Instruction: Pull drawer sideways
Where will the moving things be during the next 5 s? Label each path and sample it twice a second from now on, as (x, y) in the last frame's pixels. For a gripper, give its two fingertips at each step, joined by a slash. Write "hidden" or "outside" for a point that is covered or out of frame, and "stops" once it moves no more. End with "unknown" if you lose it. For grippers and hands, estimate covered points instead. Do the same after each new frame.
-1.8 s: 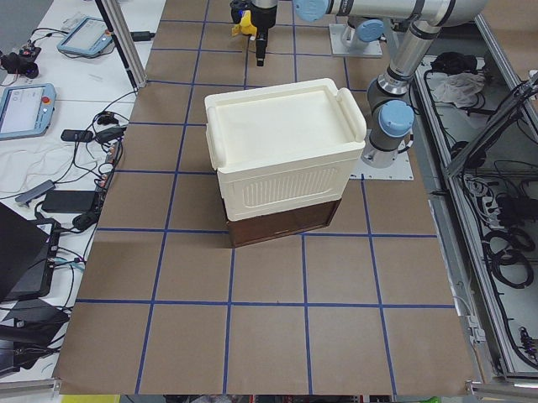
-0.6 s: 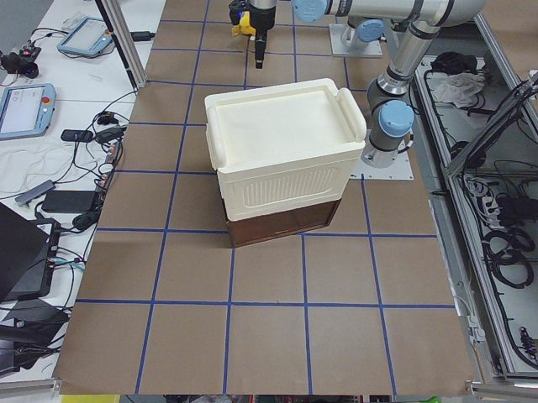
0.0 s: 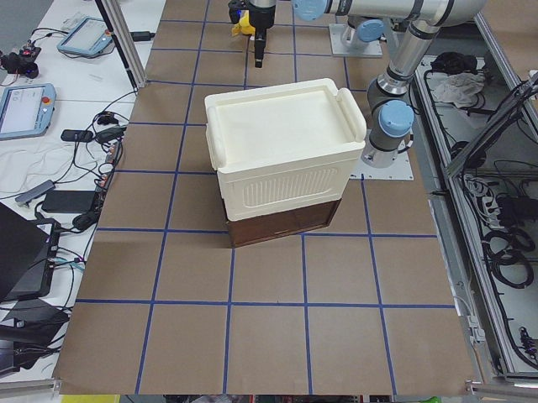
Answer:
black gripper: (258, 68)/(259, 63) (255, 82)/(256, 77) (252, 95)/(252, 90) (249, 109)/(249, 104) (245, 124)/(245, 119) (247, 136)/(247, 131) (248, 139)/(248, 134) (249, 141)/(249, 136) stops

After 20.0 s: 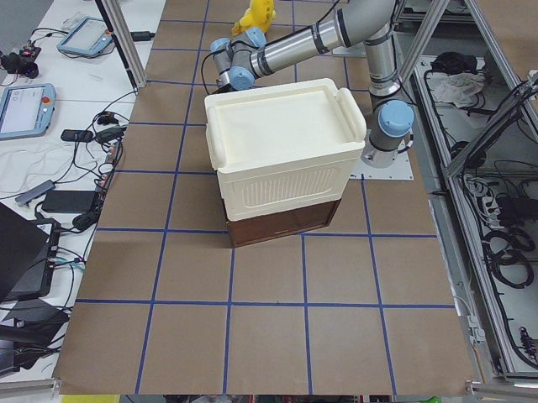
black gripper: (241, 128)/(241, 124) (241, 127)/(241, 123) (241, 126)/(241, 122) (241, 125)/(241, 121) (241, 123)/(241, 119) (240, 122)/(240, 118) (240, 119)/(240, 115) (240, 117)/(240, 113) (240, 116)/(240, 112) (240, 115)/(240, 111) (240, 111)/(240, 106)

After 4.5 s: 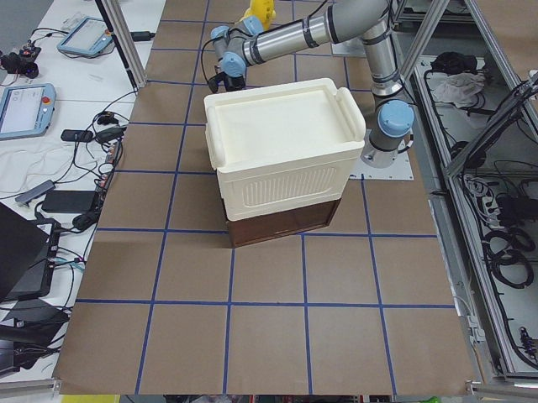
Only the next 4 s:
black gripper: (240, 115)/(240, 111) (240, 111)/(240, 106) (240, 107)/(240, 102) (240, 100)/(240, 95) (237, 84)/(236, 79) (234, 67)/(233, 62) (239, 62)/(238, 57) (245, 65)/(244, 60) (249, 67)/(248, 62)

